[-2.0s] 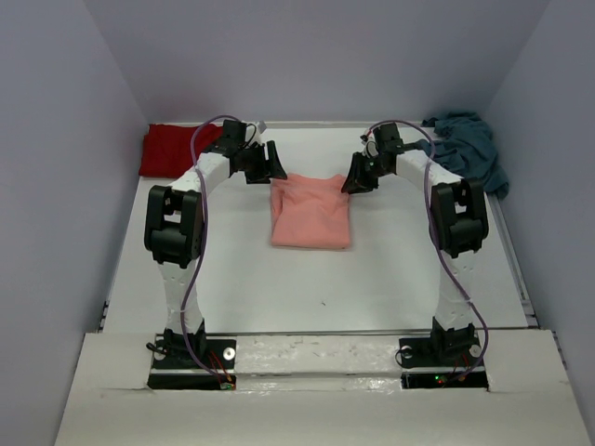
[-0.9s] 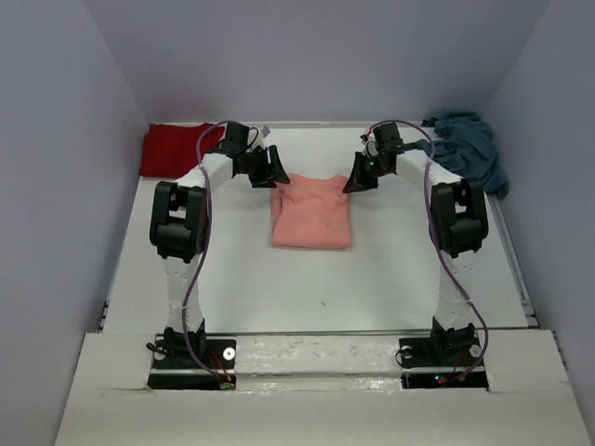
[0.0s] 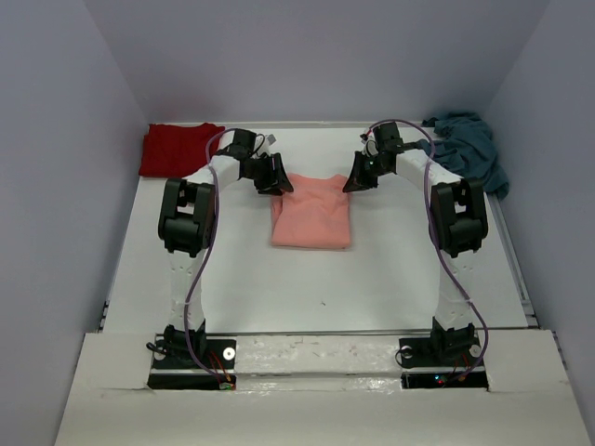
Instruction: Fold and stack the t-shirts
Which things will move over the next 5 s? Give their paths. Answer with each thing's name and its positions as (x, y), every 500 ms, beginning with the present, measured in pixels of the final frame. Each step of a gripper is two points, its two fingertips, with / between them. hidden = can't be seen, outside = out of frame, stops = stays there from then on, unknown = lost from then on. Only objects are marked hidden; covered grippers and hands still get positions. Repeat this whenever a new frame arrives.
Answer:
folded pink t-shirt: (311, 212) (311, 212) (309, 207) (308, 202) (306, 197) (305, 194) stops
robot's left gripper: (283, 193)/(294, 189) (289, 188)/(289, 188) (284, 187)/(284, 187) (275, 175)/(275, 175) (273, 173)/(273, 173) (271, 173)/(271, 173) (267, 177)/(267, 177) (267, 185)/(267, 185) stops
robot's right gripper: (344, 190)/(344, 190) (344, 190)/(344, 190) (346, 184)/(346, 184) (344, 176)/(344, 176) (340, 166)/(340, 166) (336, 168)/(336, 168) (333, 163)/(333, 163) (329, 163)/(336, 165) (332, 162)/(343, 166) (333, 182)/(333, 182) (327, 205)/(327, 205)

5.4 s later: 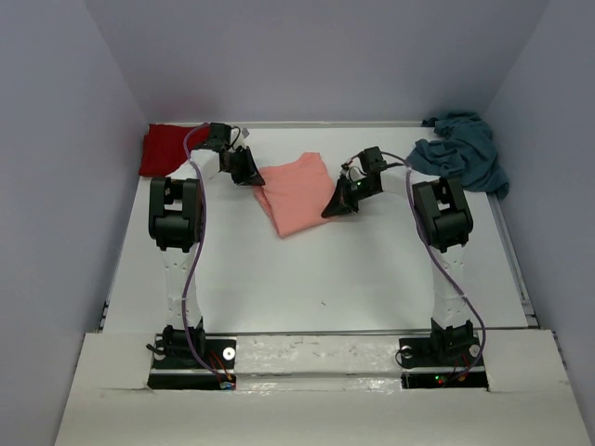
folded pink t-shirt: (301, 194) (301, 194) (301, 194) (301, 194) (301, 194) (301, 194) (301, 195) (299, 196) (298, 197) (298, 201) (298, 207)
robot's right gripper: (322, 216)/(322, 216) (325, 219)/(325, 219) (327, 222)/(327, 222) (313, 179)/(328, 182) (332, 184)/(347, 188) (328, 188)/(342, 193) (328, 200)/(339, 205) (331, 211)/(341, 216) (333, 210)/(337, 212) (337, 224)/(339, 226) (340, 233)/(340, 233)

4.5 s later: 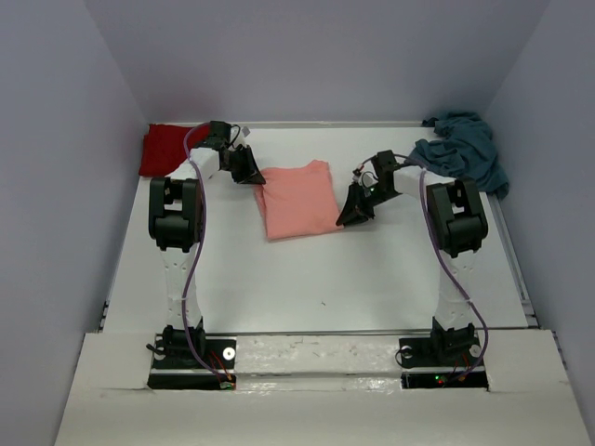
folded pink t-shirt: (298, 201) (298, 207) (301, 225) (312, 247) (314, 259) stops
robot's left gripper: (264, 182)/(265, 182) (265, 191)/(265, 191) (266, 207)/(266, 207) (283, 226)/(283, 225) (281, 234)/(283, 233) (279, 206)/(288, 203) (288, 215)/(296, 212) (289, 218)/(297, 215) (297, 225)/(305, 221) (299, 233)/(307, 229) (300, 232)/(307, 229)
robot's right gripper: (337, 224)/(339, 226) (340, 233)/(340, 233) (343, 249)/(343, 249) (349, 282)/(349, 282) (347, 286)/(362, 294) (347, 253)/(360, 257) (337, 241)/(337, 241) (327, 229)/(327, 229) (325, 230)/(325, 230) (321, 235)/(321, 235) (324, 238)/(324, 238)

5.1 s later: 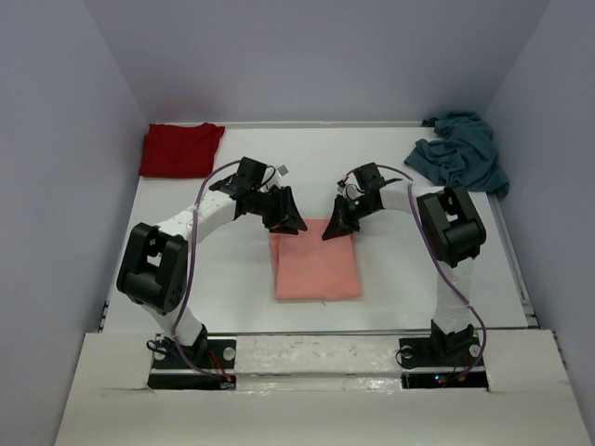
robot's left gripper: (300, 232)/(307, 229) (300, 242)/(307, 239) (294, 235)/(302, 233) (267, 234)/(275, 231) (261, 218)/(270, 214) (273, 245)/(281, 241) (303, 232)/(310, 229) (305, 228)/(305, 228) (302, 235)/(302, 235) (300, 218)/(300, 218) (294, 221)/(294, 221)
robot's right gripper: (324, 238)/(324, 238) (325, 238)/(325, 238) (325, 238)/(325, 238) (325, 238)/(325, 238) (325, 238)/(325, 238) (320, 227)/(327, 230) (325, 223)/(325, 224) (336, 201)/(336, 201) (338, 202)/(338, 202) stops

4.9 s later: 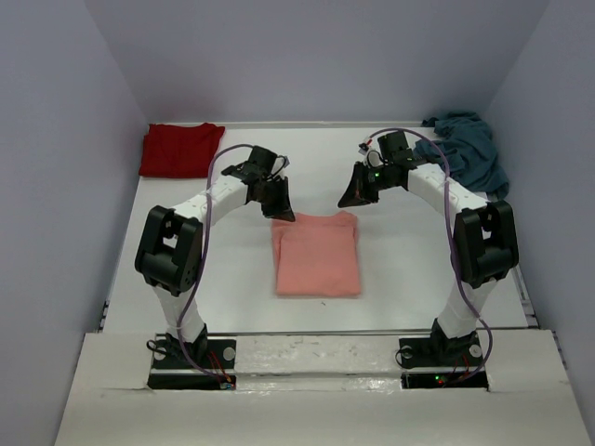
folded pink t-shirt: (316, 255) (316, 255) (316, 255) (316, 255) (316, 255) (316, 255) (317, 255) (309, 223) (301, 192) (276, 168) (251, 155)
robot's left gripper: (295, 220)/(295, 220) (289, 232)/(289, 232) (285, 236)/(285, 236) (283, 219)/(283, 219) (262, 245)/(280, 243) (266, 260)/(289, 257) (286, 259)/(290, 258) (293, 245)/(293, 245) (283, 198)/(283, 198) (252, 168)/(252, 168) (220, 158)/(220, 158)
robot's right gripper: (339, 205)/(339, 205) (341, 207)/(341, 207) (341, 207)/(341, 207) (347, 205)/(347, 205) (359, 236)/(367, 238) (354, 234)/(370, 237) (355, 234)/(370, 237) (355, 234)/(371, 238) (356, 234)/(371, 238) (357, 237)/(374, 240) (359, 241)/(375, 244)

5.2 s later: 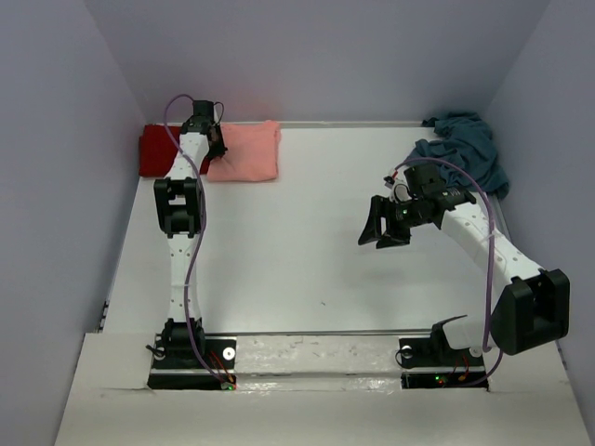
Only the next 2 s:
robot's left gripper: (218, 156)/(221, 155) (215, 152)/(233, 147) (207, 119)/(233, 112) (213, 166)/(241, 158) (215, 195)/(246, 186)
robot's right gripper: (359, 242)/(375, 245) (359, 240)/(376, 244) (357, 240)/(374, 244) (356, 238)/(372, 242) (361, 228)/(379, 230)

